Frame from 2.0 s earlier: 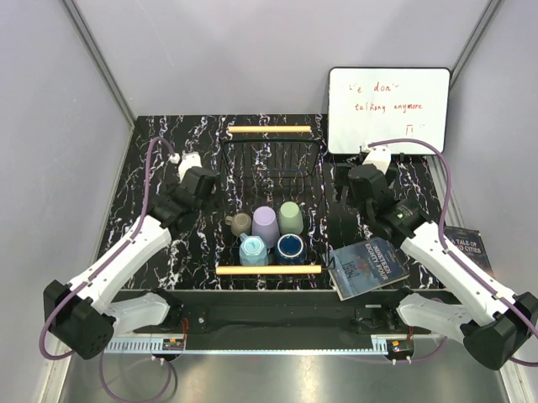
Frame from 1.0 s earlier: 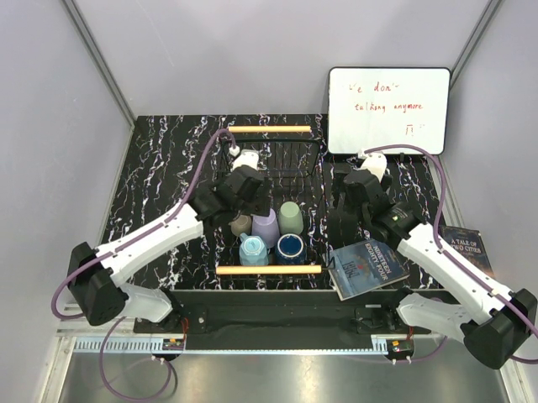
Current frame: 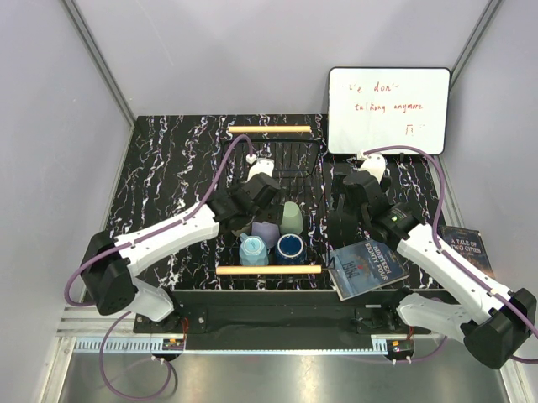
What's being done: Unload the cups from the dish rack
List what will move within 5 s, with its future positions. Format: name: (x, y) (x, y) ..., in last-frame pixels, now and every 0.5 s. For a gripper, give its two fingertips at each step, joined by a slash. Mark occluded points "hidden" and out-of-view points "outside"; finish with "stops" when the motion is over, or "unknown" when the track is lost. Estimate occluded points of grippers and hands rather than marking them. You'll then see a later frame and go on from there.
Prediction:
purple cup: (266, 227) (266, 227) (264, 227) (263, 206) (266, 184) (279, 177) (284, 183) (286, 184) (328, 189) hidden (384, 167)
robot's left gripper: (248, 206)/(277, 212) (248, 212)/(277, 217) (254, 212)/(272, 216) (249, 197)/(269, 201) (243, 169)/(264, 172) (254, 165)/(261, 165) (264, 171)/(265, 173) (268, 178)/(269, 178) (249, 165)/(263, 165) (210, 187)/(235, 175) (196, 202)/(223, 191)
robot's right gripper: (335, 195)/(367, 198) (335, 196)/(366, 198) (335, 196)/(366, 199) (335, 196)/(366, 199) (329, 194)/(359, 197) (311, 190)/(328, 190) (296, 184)/(308, 182) (289, 179)/(290, 179) (326, 182)/(327, 182) (374, 150)/(375, 151) (384, 157)/(384, 157)

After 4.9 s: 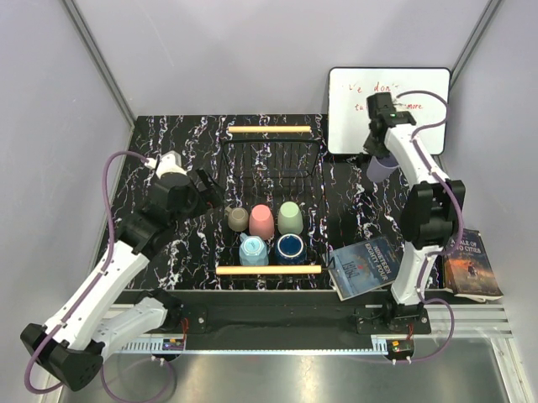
purple cup: (382, 165) (398, 176) stops
pink cup: (261, 222) (261, 222) (261, 222) (261, 222) (261, 222) (261, 222) (261, 222) (261, 222) (262, 222) (266, 206) (279, 194)
robot's left gripper: (196, 202)/(223, 190) (198, 206)/(226, 195) (198, 206)/(226, 196) (196, 205)/(224, 194) (199, 199)/(228, 190) (239, 194)/(269, 198) (245, 201)/(273, 205) (250, 208)/(274, 210) (255, 209)/(272, 210) (252, 170)/(270, 172) (262, 178)/(272, 179)
robot's right gripper: (377, 156)/(378, 156) (398, 165)/(399, 166) (394, 169)/(395, 170) (381, 164)/(398, 176) (374, 122)/(395, 139) (330, 186)/(353, 194) (332, 190)/(354, 197) (331, 193)/(353, 201) (331, 194)/(353, 202) (329, 194)/(350, 201) (311, 193)/(324, 194)

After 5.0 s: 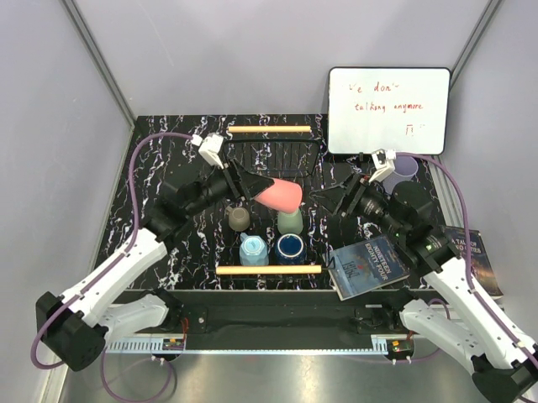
pink cup: (279, 194) (287, 188) (289, 187) (306, 196) (373, 151) (400, 160) (411, 153) (408, 162) (405, 166) (402, 170) (402, 170)
robot's left gripper: (263, 179)/(273, 180) (272, 168)/(276, 171) (276, 173)/(279, 175) (270, 180)/(283, 178) (229, 189)/(252, 178) (223, 204)/(248, 193) (224, 206)/(249, 195) (224, 207)/(250, 197) (225, 208)/(250, 198) (240, 196)/(268, 191) (267, 203)/(296, 205)
robot's right gripper: (310, 193)/(322, 194) (304, 193)/(312, 191) (293, 183)/(295, 183) (307, 192)/(307, 192) (379, 137)/(379, 137) (392, 146)/(392, 146) (409, 143)/(409, 143) (403, 153)/(403, 153) (392, 150)/(403, 158) (344, 128)/(365, 141) (338, 177)/(358, 185)

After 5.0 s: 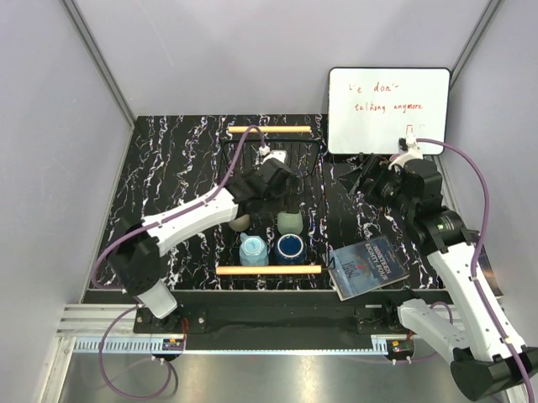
green cup: (290, 218) (290, 218) (286, 194) (282, 169) (293, 178) (297, 182) (297, 185) (298, 186) (301, 188) (301, 188) (308, 189)
robot's left gripper: (269, 204)/(297, 206) (278, 208)/(303, 212) (281, 206)/(298, 209) (271, 157)/(289, 158) (278, 181)/(282, 178) (283, 173)/(281, 173) (288, 179)/(287, 179) (273, 175)/(276, 174) (276, 176)/(279, 175) (287, 180)/(289, 180) (289, 182)/(293, 183)
robot's right gripper: (339, 178)/(359, 186) (336, 184)/(355, 191) (335, 187)/(354, 195) (334, 186)/(351, 194) (326, 187)/(335, 191) (322, 183)/(327, 186) (313, 186)/(320, 190) (323, 183)/(330, 183) (307, 180)/(315, 181) (288, 186)/(293, 187) (297, 190)/(301, 191)

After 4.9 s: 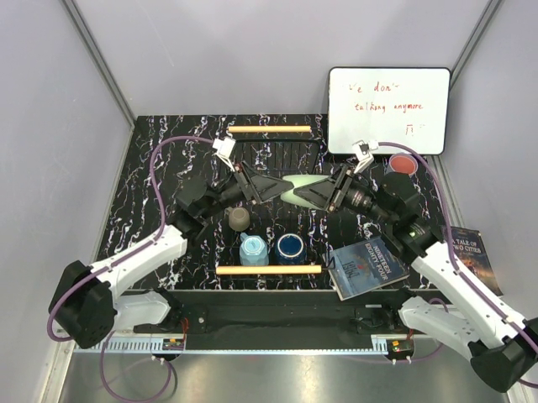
green cup: (305, 191) (331, 176) (379, 161) (411, 152) (407, 156) (403, 160) (403, 161) hidden (403, 161) stops
robot's left gripper: (289, 182)/(292, 183) (265, 182)/(282, 178) (251, 194)/(271, 187) (241, 214)/(263, 205) (241, 214)/(263, 206) (241, 218)/(263, 210) (240, 218)/(264, 210) (236, 205)/(263, 201) (258, 219)/(287, 227) (268, 231)/(297, 242) (236, 208)/(267, 209)
robot's right gripper: (296, 190)/(300, 191) (331, 170)/(331, 170) (378, 126)/(378, 126) (405, 139)/(405, 139) (400, 145)/(400, 145) (395, 154)/(396, 155) (387, 137)/(401, 146) (323, 147)/(342, 154) (318, 198)/(336, 203) (322, 202)/(340, 206) (320, 207)/(341, 208)

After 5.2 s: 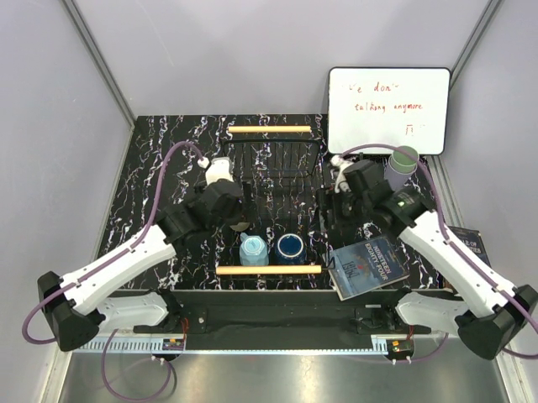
dark blue mug: (291, 249) (291, 249) (291, 249) (290, 249) (290, 249) (298, 245) (298, 222) (295, 197) (291, 190) stops
robot's left gripper: (224, 208)/(255, 206) (219, 212)/(250, 208) (216, 214)/(247, 210) (215, 217)/(245, 212) (216, 218)/(246, 213) (216, 218)/(246, 213) (217, 216)/(247, 212) (222, 206)/(249, 199) (226, 198)/(245, 191) (241, 192)/(253, 188) (257, 188)/(266, 188)
robot's right gripper: (311, 227)/(332, 224) (282, 247)/(304, 239) (277, 249)/(304, 239) (274, 250)/(300, 241) (273, 250)/(299, 242) (282, 237)/(310, 229) (284, 227)/(313, 220) (298, 173)/(326, 174) (287, 183)/(306, 184) (300, 177)/(304, 183) (299, 177)/(302, 183)

